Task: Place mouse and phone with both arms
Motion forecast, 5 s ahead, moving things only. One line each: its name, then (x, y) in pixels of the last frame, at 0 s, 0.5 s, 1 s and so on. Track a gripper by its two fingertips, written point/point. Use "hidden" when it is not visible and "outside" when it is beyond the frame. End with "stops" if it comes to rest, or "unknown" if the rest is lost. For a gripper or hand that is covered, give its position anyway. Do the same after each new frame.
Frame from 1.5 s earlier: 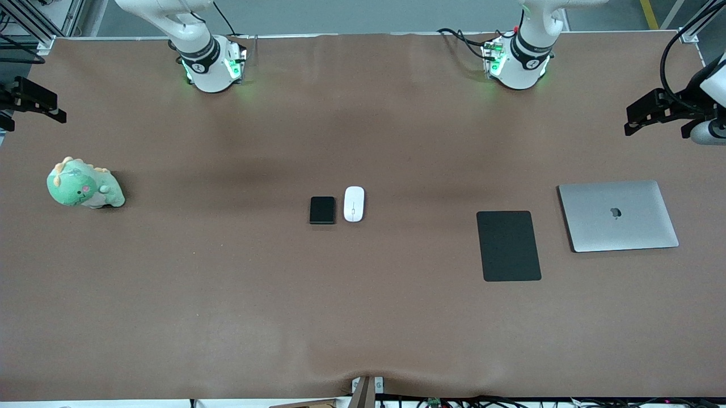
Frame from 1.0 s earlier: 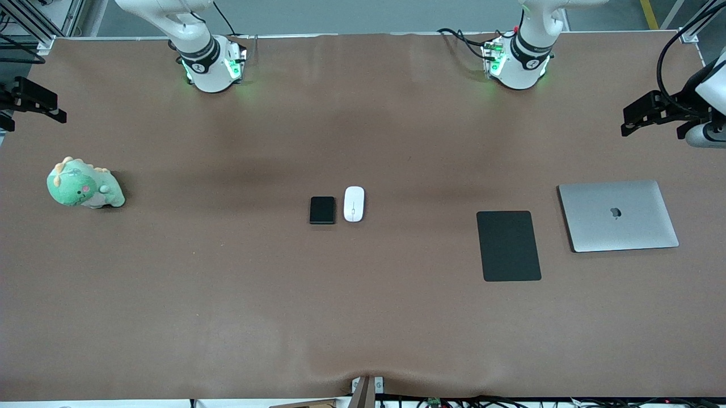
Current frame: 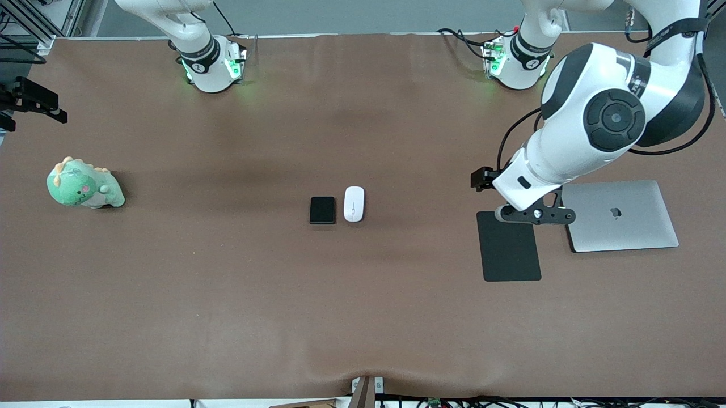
white computer mouse: (354, 204) (354, 204) (354, 204) (354, 204) (354, 204) (354, 204) (355, 204) (356, 205) (396, 226) (436, 247) (504, 254)
robot's left gripper: (481, 187)/(521, 190) (481, 189)/(522, 191) (441, 193)/(480, 192) (369, 198)/(405, 199) (350, 204)/(381, 207) (343, 204)/(372, 207) (342, 205)/(370, 208) (345, 208)/(366, 208) (352, 222)/(372, 221) (420, 256)/(441, 250) (501, 261)/(523, 259)
robot's right gripper: (18, 127)/(65, 119) (18, 127)/(66, 119) (19, 128)/(67, 120) (20, 129)/(68, 120) (29, 137)/(75, 129) (42, 155)/(85, 147) (65, 173)/(106, 166) (108, 184)/(145, 181) (168, 189)/(203, 187) (213, 195)/(246, 193) (263, 203)/(293, 202)

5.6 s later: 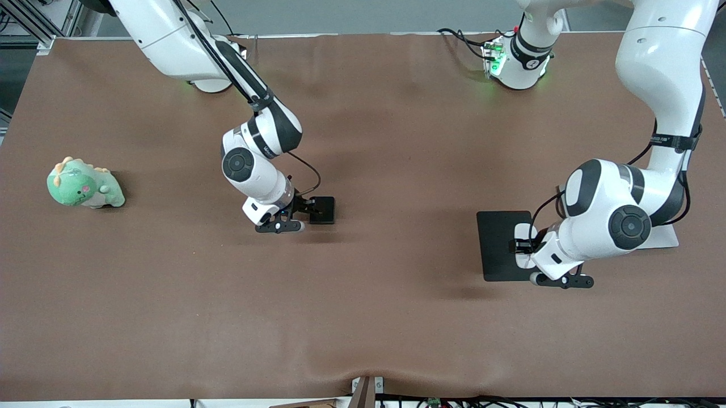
white computer mouse: (525, 246) (513, 253) stops
small black phone: (322, 210) (322, 210) (322, 210) (318, 210) (303, 215) (274, 219) (234, 217) (202, 214) (183, 209) (166, 205) (166, 204)
robot's left gripper: (514, 250)/(534, 251) (502, 257)/(522, 258) (501, 260)/(520, 263) (498, 259)/(519, 262) (501, 262)/(532, 267) (540, 247)/(579, 250) (587, 213)/(632, 213) (597, 156)/(645, 157) (613, 128)/(663, 128) stops
robot's right gripper: (293, 215)/(320, 214) (303, 212)/(330, 212) (310, 211)/(338, 212) (309, 214)/(333, 213) (290, 213)/(314, 216) (262, 216)/(286, 220) (224, 216)/(248, 220) (187, 214)/(211, 215) (156, 213)/(180, 211) (152, 208)/(175, 206) (150, 205)/(177, 204)

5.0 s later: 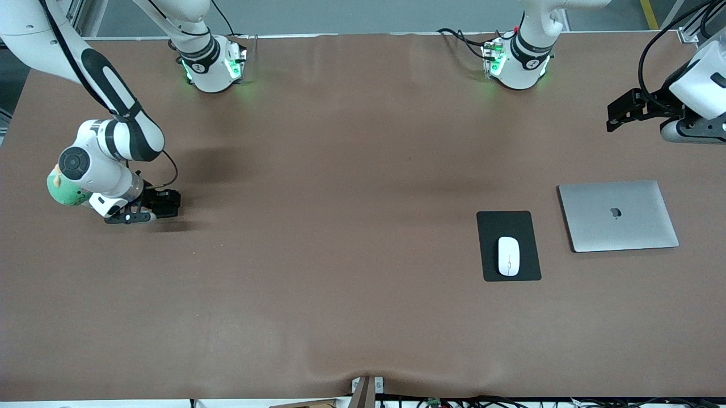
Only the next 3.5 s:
robot's right gripper: (151, 206)/(177, 204) (146, 209)/(173, 208) (131, 226)/(163, 224) (101, 229)/(136, 228) (83, 203)/(121, 203) (70, 186)/(113, 187) (50, 174)/(98, 176) (32, 150)/(77, 154)

